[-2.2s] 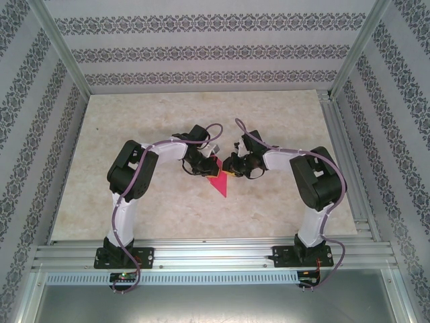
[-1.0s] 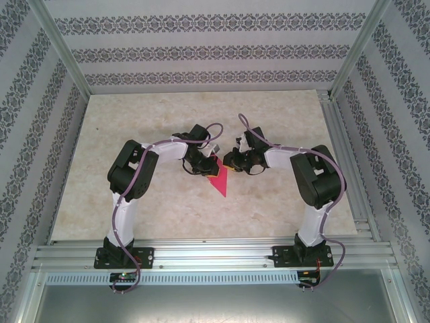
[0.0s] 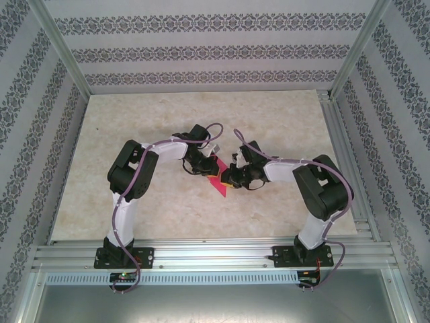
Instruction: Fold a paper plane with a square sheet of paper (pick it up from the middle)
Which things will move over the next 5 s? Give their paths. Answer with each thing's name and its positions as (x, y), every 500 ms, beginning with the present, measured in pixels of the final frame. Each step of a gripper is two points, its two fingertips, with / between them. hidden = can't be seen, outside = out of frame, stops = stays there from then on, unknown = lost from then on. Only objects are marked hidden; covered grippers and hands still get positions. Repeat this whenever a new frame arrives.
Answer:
robot's left gripper: (217, 176)/(217, 176) (217, 176)/(217, 176) (217, 176)/(217, 176) (217, 176)/(217, 176) (217, 176)/(217, 176) (217, 176)/(217, 176) (217, 176)/(217, 176) (217, 176)/(217, 176) (217, 176)/(217, 176) (215, 175)/(218, 175) (211, 165)/(218, 164)
robot's right gripper: (220, 182)/(222, 183) (220, 186)/(222, 187) (218, 192)/(221, 194) (220, 196)/(222, 197) (224, 173)/(227, 174) (223, 180)/(225, 181) (222, 169)/(225, 171) (222, 170)/(224, 171) (221, 165)/(223, 167) (225, 162)/(227, 163) (219, 175)/(221, 176)

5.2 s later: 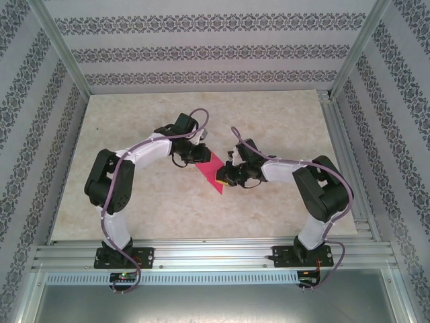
pink folded paper: (211, 168) (210, 167) (210, 167) (210, 167) (211, 167) (211, 167) (211, 167) (212, 166) (243, 157) (236, 168) (202, 180)
robot's left gripper: (206, 161)/(210, 161) (194, 156)/(197, 155) (197, 155)/(200, 154) (198, 155)/(201, 154) (198, 165)/(202, 163) (199, 169)/(202, 168) (199, 169)/(202, 168) (198, 164)/(202, 162) (186, 148)/(190, 146) (167, 151)/(172, 148) (149, 154)/(152, 151)
robot's right gripper: (215, 180)/(217, 181) (214, 185)/(216, 186) (211, 182)/(213, 183) (210, 185)/(214, 187) (221, 166)/(227, 169) (218, 167)/(224, 170) (215, 166)/(219, 168) (218, 168)/(218, 168) (242, 155)/(242, 155) (230, 167)/(230, 167) (198, 184)/(200, 182)

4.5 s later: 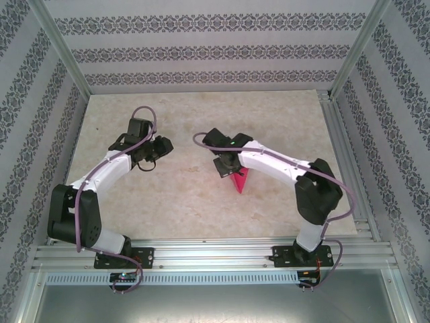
pink folded paper: (236, 168) (202, 180) (195, 182) (195, 182) (195, 182) (195, 182) (195, 182) (195, 182) (195, 182) (196, 181) (199, 179)
robot's left gripper: (167, 151)/(172, 148) (149, 154)/(152, 151) (149, 153)/(153, 149) (166, 163)/(170, 159) (160, 172)/(165, 167) (156, 171)/(162, 166) (170, 185)/(177, 179) (180, 193)/(186, 187) (183, 194)/(189, 189) (184, 192)/(189, 188) (189, 184)/(192, 181)
robot's right gripper: (229, 168)/(230, 168) (198, 184)/(200, 182) (181, 192)/(188, 187) (201, 194)/(209, 190) (186, 194)/(191, 185) (185, 197)/(190, 187) (205, 178)/(213, 176) (202, 186)/(208, 186) (201, 189)/(206, 189) (202, 187)/(207, 187) (206, 189)/(210, 189)

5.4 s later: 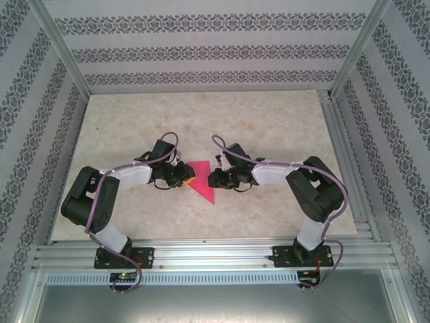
pink folded paper: (202, 178) (202, 178) (202, 178) (202, 178) (203, 177) (204, 176) (204, 176) (204, 176) (204, 175) (206, 173) (210, 169)
robot's left gripper: (192, 181)/(195, 177) (183, 185)/(191, 180) (186, 188)/(193, 182) (191, 186)/(197, 181) (193, 182)/(198, 179) (195, 179)/(199, 176) (195, 178)/(199, 174) (196, 177)/(200, 174) (196, 177)/(200, 173) (195, 176)/(200, 172) (195, 172)/(200, 168)
robot's right gripper: (208, 185)/(213, 185) (210, 185)/(213, 186) (213, 186)/(216, 186) (213, 186)/(216, 186) (214, 181)/(219, 181) (202, 182)/(209, 181) (198, 188)/(206, 185) (200, 190)/(207, 186) (204, 188)/(208, 186) (208, 188)/(208, 188) (210, 178)/(210, 178)

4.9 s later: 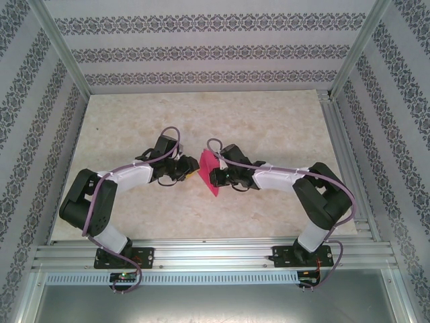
robot's left gripper: (194, 173)/(199, 169) (199, 167)/(204, 163) (203, 165)/(212, 157) (207, 163)/(215, 157) (206, 167)/(214, 161) (206, 167)/(214, 160) (206, 166)/(213, 160) (204, 166)/(212, 160) (198, 169)/(205, 164) (198, 170)/(201, 167) (197, 171)/(200, 169)
robot's right gripper: (210, 180)/(210, 180) (211, 174)/(211, 174) (212, 176)/(213, 177) (211, 180)/(212, 180) (211, 180)/(217, 179) (216, 180)/(221, 179) (217, 180)/(219, 180) (215, 182)/(216, 182) (212, 182)/(214, 182) (208, 182)/(210, 181) (208, 181)/(210, 181)

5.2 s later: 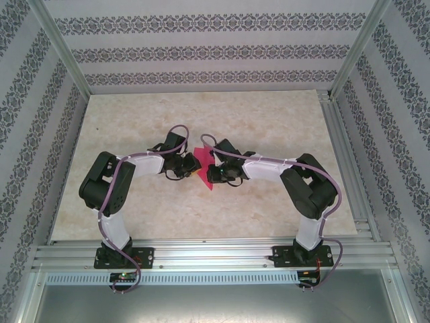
robot's right gripper: (209, 179)/(210, 179) (208, 177)/(210, 178) (209, 176)/(213, 176) (211, 171)/(215, 171) (209, 169)/(210, 169) (209, 170)/(210, 170) (206, 172)/(211, 172) (208, 174)/(215, 173) (205, 176)/(213, 174) (208, 178)/(214, 176) (211, 177)/(212, 177)

